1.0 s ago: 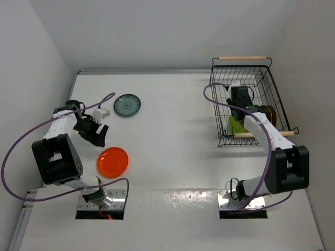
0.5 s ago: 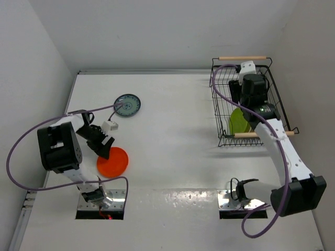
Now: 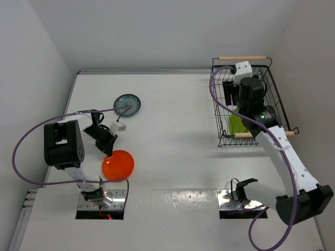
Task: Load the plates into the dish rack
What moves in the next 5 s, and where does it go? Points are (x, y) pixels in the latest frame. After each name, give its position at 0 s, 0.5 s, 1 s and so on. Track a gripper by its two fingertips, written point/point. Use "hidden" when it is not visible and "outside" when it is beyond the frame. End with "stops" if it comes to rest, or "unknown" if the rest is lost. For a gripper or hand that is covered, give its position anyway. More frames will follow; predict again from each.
orange plate: (118, 165) (139, 126) (141, 123) (199, 79) (235, 106) (233, 118) (233, 122) stops
blue patterned plate: (127, 105) (127, 105) (127, 105) (127, 105) (127, 105) (127, 105) (127, 105) (127, 105) (138, 114) (154, 115) (158, 116)
robot's left gripper: (112, 155)/(112, 155) (129, 113)/(129, 113) (133, 111)/(133, 112) (107, 97)/(121, 106) (102, 100)/(117, 109) (101, 103)/(116, 111) (105, 107)/(119, 114) (108, 108)/(121, 110) (129, 109)/(129, 109) (148, 103)/(148, 103) (147, 102)/(149, 104)
robot's right gripper: (230, 92)/(248, 88) (166, 116)/(177, 109) (152, 117)/(152, 117) (211, 76)/(212, 76) (242, 104)/(243, 104) (239, 116)/(240, 115) (231, 113)/(248, 111) (222, 94)/(242, 92) (217, 93)/(236, 89) (169, 118)/(180, 114) (164, 115)/(165, 114)

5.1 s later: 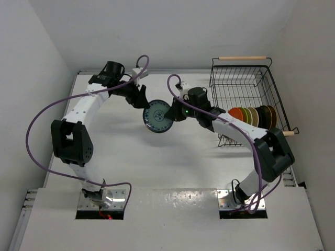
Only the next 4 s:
blue patterned plate: (159, 116) (219, 83) (233, 114) (228, 122) stops
robot's left gripper: (144, 100)/(149, 106) (104, 89)/(119, 94) (104, 98)/(118, 103) (103, 99)/(117, 104) (102, 100)/(116, 105) (93, 106)/(110, 111) (85, 131)/(102, 136) (82, 140)/(101, 146) (83, 143)/(101, 149)
robot's right gripper: (165, 115)/(166, 114) (232, 77)/(234, 77) (237, 114)/(239, 114) (232, 123)/(233, 123) (230, 114)/(240, 113) (243, 104)/(266, 110) (237, 149)/(255, 163) (234, 156)/(250, 171) (234, 157)/(250, 171)

